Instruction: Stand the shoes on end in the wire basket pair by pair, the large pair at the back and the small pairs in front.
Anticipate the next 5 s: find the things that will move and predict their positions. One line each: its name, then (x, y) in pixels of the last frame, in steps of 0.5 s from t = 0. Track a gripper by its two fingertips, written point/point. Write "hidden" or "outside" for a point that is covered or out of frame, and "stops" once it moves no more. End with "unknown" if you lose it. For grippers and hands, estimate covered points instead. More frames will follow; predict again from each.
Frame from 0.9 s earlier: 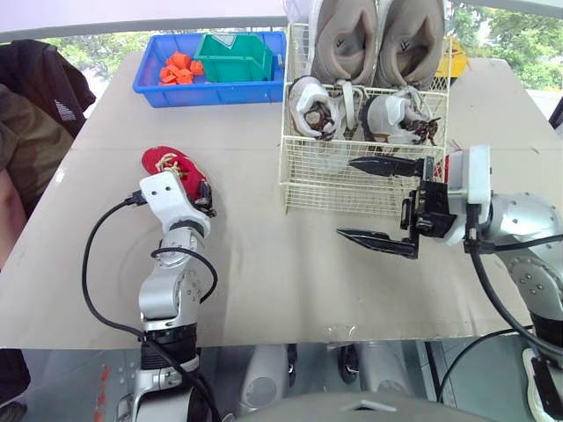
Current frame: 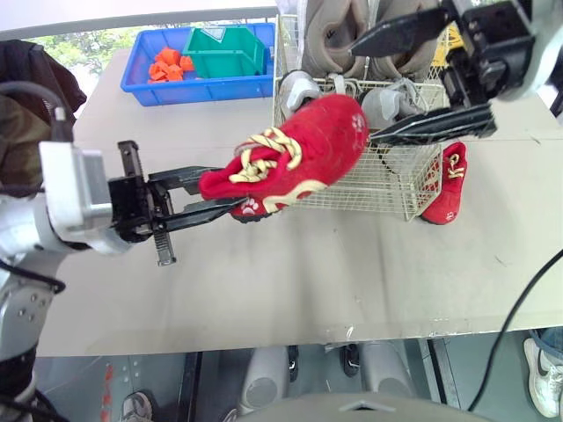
red shoe with yellow laces: (289, 158) (304, 183) (297, 180) (261, 147) (247, 128) (255, 120) (270, 99) (305, 118) (312, 135) (320, 152) (319, 158)
left gripper: (227, 170)/(249, 200) (257, 177)/(253, 205) (207, 152)/(218, 176) (202, 149)/(225, 160) (227, 147)/(245, 151) (232, 123)/(245, 129) (245, 97)/(257, 112) (281, 114)/(290, 138) (290, 147)/(304, 182) (298, 180)/(317, 227) (302, 193)/(324, 243)
right gripper: (367, 140)/(348, 51) (337, 170)/(328, 129) (319, 171)/(317, 151) (290, 150)/(296, 133) (273, 145)/(286, 120) (287, 161)/(306, 119) (351, 206)/(385, 151) (388, 226)/(425, 178) (409, 206)/(446, 174) (430, 187)/(467, 170) (429, 183)/(465, 169)

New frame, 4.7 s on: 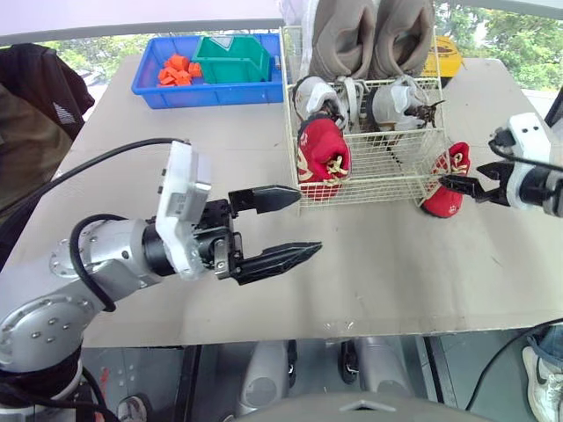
red shoe with yellow laces: (323, 158) (316, 158) (309, 157) (314, 159) (335, 163) (312, 162) (311, 162) (309, 163) (313, 163) (306, 163) (306, 163)
red shoe with yellow laces: (447, 181) (447, 179) (447, 176) (449, 176) (458, 175) (451, 172) (451, 173) (453, 173) (474, 178) (481, 87) (435, 113)
cream wire basket: (365, 118) (359, 117) (354, 117) (356, 117) (368, 120) (356, 120) (356, 120) (352, 120) (359, 120) (351, 120) (350, 120)
left gripper: (302, 193)/(323, 244) (302, 192)/(325, 242) (302, 191)/(327, 239) (312, 187)/(336, 235) (314, 184)/(338, 232) (314, 183)/(337, 231) (324, 180)/(344, 230) (330, 178)/(349, 229) (331, 185)/(350, 238) (305, 191)/(320, 239) (264, 201)/(281, 243)
right gripper: (438, 179)/(476, 168) (423, 185)/(458, 169) (408, 191)/(441, 170) (429, 164)/(462, 154) (427, 157)/(449, 155) (410, 172)/(438, 167) (442, 157)/(464, 150) (450, 166)/(460, 161) (473, 171)/(484, 165) (486, 79)/(518, 79) (438, 118)/(467, 114)

